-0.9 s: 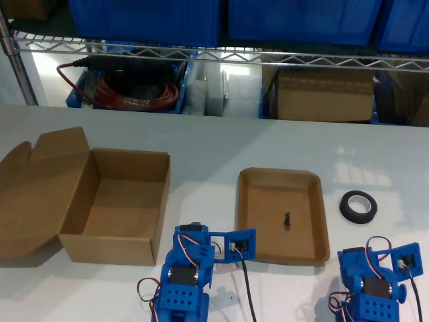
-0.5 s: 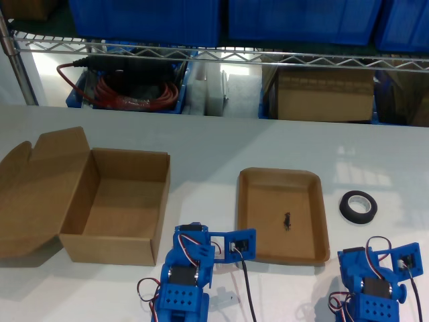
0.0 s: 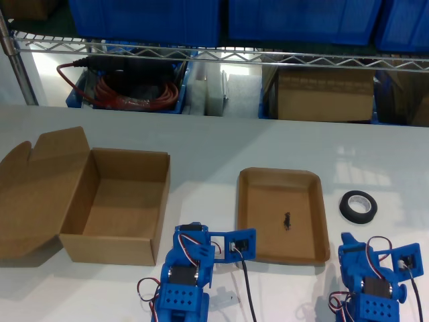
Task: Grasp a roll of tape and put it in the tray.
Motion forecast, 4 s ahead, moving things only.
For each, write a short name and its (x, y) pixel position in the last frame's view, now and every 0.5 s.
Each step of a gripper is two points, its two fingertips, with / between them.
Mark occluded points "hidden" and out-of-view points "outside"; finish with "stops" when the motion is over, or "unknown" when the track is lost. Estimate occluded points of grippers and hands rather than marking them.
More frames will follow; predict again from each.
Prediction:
black tape roll: (359, 207) (359, 207) (361, 208) (363, 209) (309, 210) (266, 213) (267, 216) (268, 219) (269, 222)
right gripper: (346, 234)/(352, 262) (364, 211)/(365, 241) (364, 211)/(363, 232) (364, 210)/(362, 223) (310, 211)/(316, 223) (273, 214)/(284, 227) (303, 230)/(310, 240) (332, 246)/(336, 253) (355, 258)/(357, 264)

